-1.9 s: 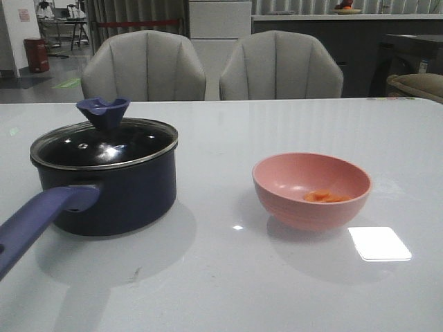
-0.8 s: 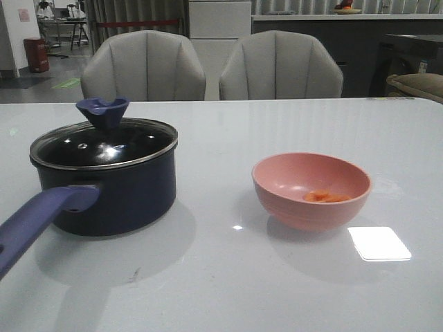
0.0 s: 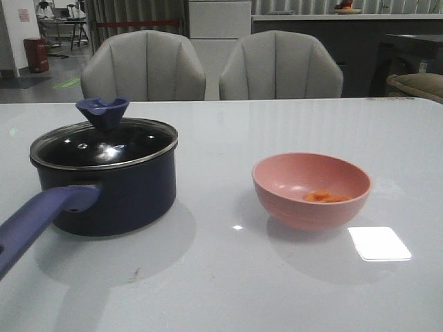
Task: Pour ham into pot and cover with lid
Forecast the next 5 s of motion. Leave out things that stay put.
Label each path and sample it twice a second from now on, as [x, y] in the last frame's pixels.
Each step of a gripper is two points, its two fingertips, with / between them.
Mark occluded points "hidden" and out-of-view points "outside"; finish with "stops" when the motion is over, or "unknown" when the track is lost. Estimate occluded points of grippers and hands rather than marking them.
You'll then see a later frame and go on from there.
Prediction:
glass lid with blue knob: [104, 138] [104, 138] [104, 138] [104, 138] [104, 138] [104, 138] [104, 138] [104, 138] [104, 138] [101, 126] hidden
robot's left gripper: outside outside outside outside outside [69, 82]/[117, 75] [123, 112]/[169, 112] [131, 134]/[176, 133] [138, 153]/[176, 152] [142, 140]/[178, 139] [85, 96]/[123, 99]

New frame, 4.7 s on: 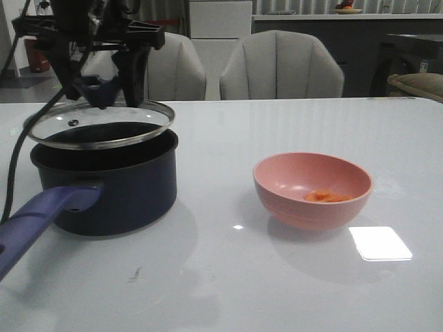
robot's left gripper: [131, 127]/[167, 130] [36, 100]/[76, 104] outside outside outside outside outside outside outside stops

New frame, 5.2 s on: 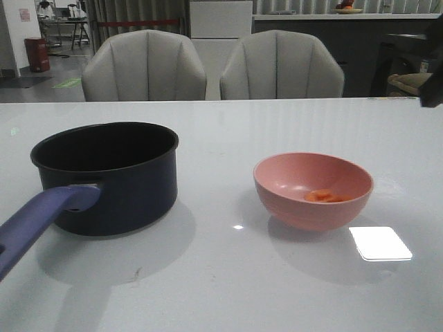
pink bowl: [312, 191] [312, 191] [307, 184] [254, 111] [160, 62] [82, 36] [89, 62] [87, 61] [87, 68] [138, 55] [189, 42]
orange ham slices: [326, 199] [325, 199] [312, 192] [256, 121] [162, 83] [88, 69] [106, 103] [96, 140] hidden hidden hidden
robot's right gripper: [435, 59]/outside [338, 143]/[371, 146] [341, 154]/[354, 156] [302, 83]/[314, 83] [155, 3]/[170, 4] outside outside outside [125, 1]/outside outside outside

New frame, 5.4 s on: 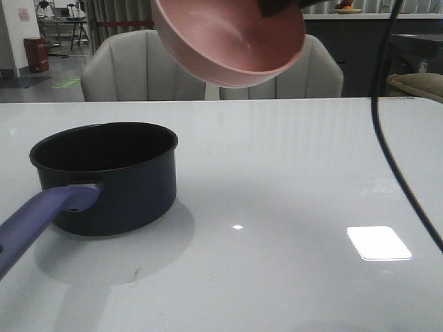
pink bowl: [228, 32] [279, 55] [325, 92] [348, 169] [336, 190] stops
robot's right gripper: outside outside [384, 53]/[398, 54] [383, 140]/[396, 141] [366, 151]/[390, 153] [381, 62]/[409, 63] outside outside stops

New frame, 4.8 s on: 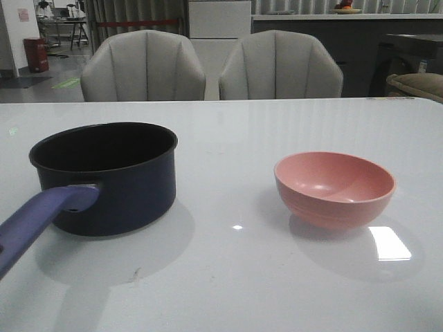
glass lid with blue knob: hidden hidden hidden hidden hidden hidden [0, 139] [44, 111] [100, 124] [100, 126] [100, 136]
robot's left gripper: outside outside outside outside outside outside outside [74, 123]/[109, 122] [128, 134]/[160, 135] [129, 130]/[161, 133] [134, 145]/[165, 149]

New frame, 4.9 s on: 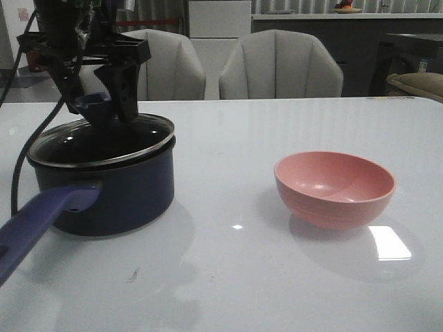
robot's left gripper: [133, 144]/[164, 148] [132, 148]/[166, 152] [123, 150]/[161, 156] [127, 146]/[165, 151] [132, 113]/[172, 115] outside outside outside stops

